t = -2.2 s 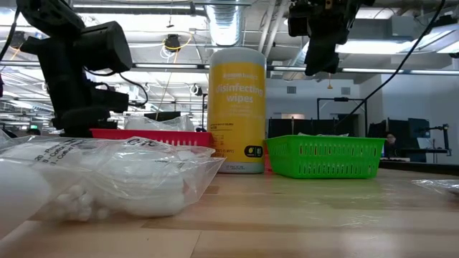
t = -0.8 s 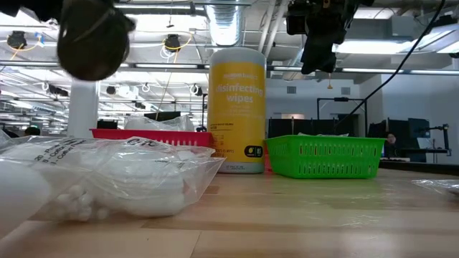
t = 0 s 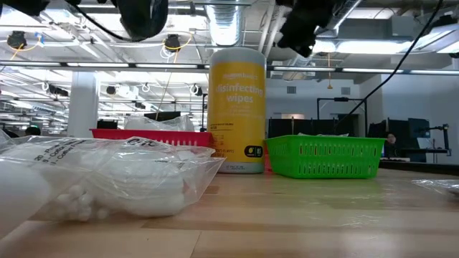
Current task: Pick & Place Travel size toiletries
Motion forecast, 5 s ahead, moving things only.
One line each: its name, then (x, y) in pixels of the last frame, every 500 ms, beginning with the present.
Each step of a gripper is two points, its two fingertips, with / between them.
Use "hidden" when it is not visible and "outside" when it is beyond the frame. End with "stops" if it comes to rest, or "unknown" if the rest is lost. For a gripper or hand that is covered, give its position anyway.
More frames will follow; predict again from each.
bagged dark oval item: (143, 7) (162, 1) hidden hidden hidden hidden hidden hidden hidden hidden (261, 4)
robot's right gripper: (281, 33)/(279, 45) outside outside outside outside outside outside outside outside outside outside

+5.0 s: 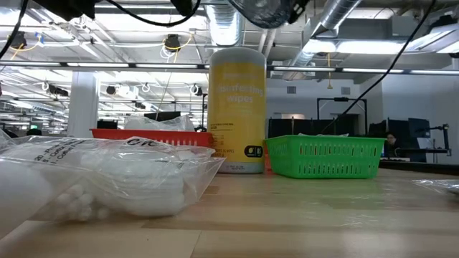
bagged dark oval item: (261, 4) (295, 47) (306, 77) (301, 102) (295, 115) (292, 123) (291, 135) (292, 139) stops
robot's right gripper: outside (302, 41)/(302, 41) (309, 71)/(309, 71) (304, 95)/(304, 95) (297, 110)/(297, 110) (297, 118)/(297, 118) (295, 133)/(295, 133) (289, 133)/(294, 137) (292, 129)/(299, 135) (297, 113)/(304, 119) (331, 104)/(334, 111)

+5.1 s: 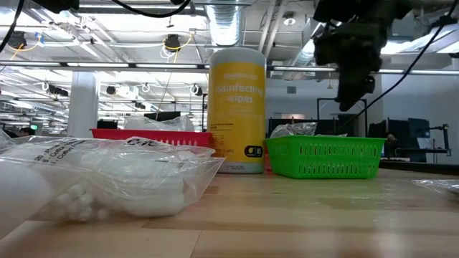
flat clear toiletry packet: (455, 188) (455, 188) (455, 188) (455, 188) (455, 188) (455, 188) (455, 188) (455, 179) (455, 171) (455, 183) (455, 187)
robot's right gripper: (340, 103)/(342, 111) (397, 91)/(390, 102) outside/(457, 104) outside outside outside outside outside outside outside outside

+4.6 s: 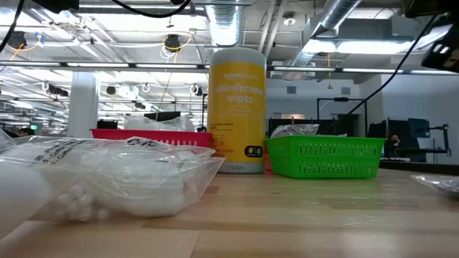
flat clear toiletry packet: (455, 186) (455, 187) (455, 187) (448, 188) (441, 189) (421, 189) (409, 186) (407, 177) (391, 100) (342, 89) (307, 100)
robot's right gripper: outside outside outside outside outside outside outside outside (420, 80)/(420, 80) (364, 67)/(364, 67) (330, 84)/(330, 84)

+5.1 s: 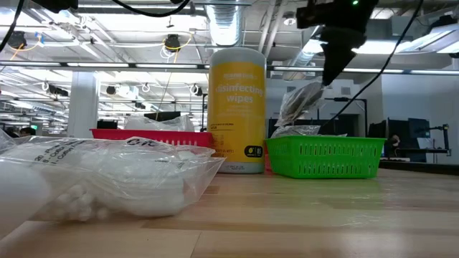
flat clear toiletry packet: (301, 104) (287, 112) (285, 126) (284, 134) stops
robot's left gripper: outside outside outside outside outside outside outside (184, 64)/(176, 47) (197, 101)/(189, 88) (214, 135)/(200, 120) (222, 155)/(213, 146)
robot's right gripper: (323, 86)/(323, 86) (309, 100)/(309, 100) (305, 113)/(305, 113) (305, 125)/(305, 125) (303, 124)/(305, 122) (305, 97)/(310, 95) (316, 68)/(318, 73) (334, 62)/(332, 70) (339, 53)/(337, 60) (335, 50)/(333, 57) (336, 48)/(335, 55)

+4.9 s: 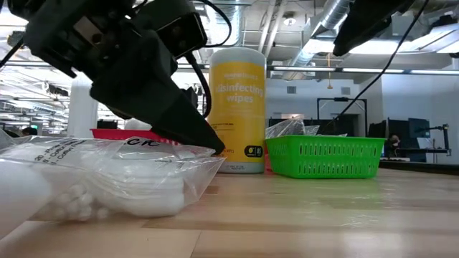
white cotton vanity pack bag: (129, 179) (129, 179) (125, 180) (139, 162) (161, 117) (159, 96) (169, 104) (163, 115) (158, 122) (154, 129) (158, 133)
robot's left gripper: (221, 154)/(211, 146) (219, 160)/(208, 151) (206, 167)/(197, 162) (198, 156)/(198, 156) (195, 79)/(195, 79) (186, 62)/(186, 62) (191, 84)/(191, 84) (187, 90)/(187, 90) (176, 102)/(176, 102) (180, 114)/(180, 114) (188, 117)/(188, 117)

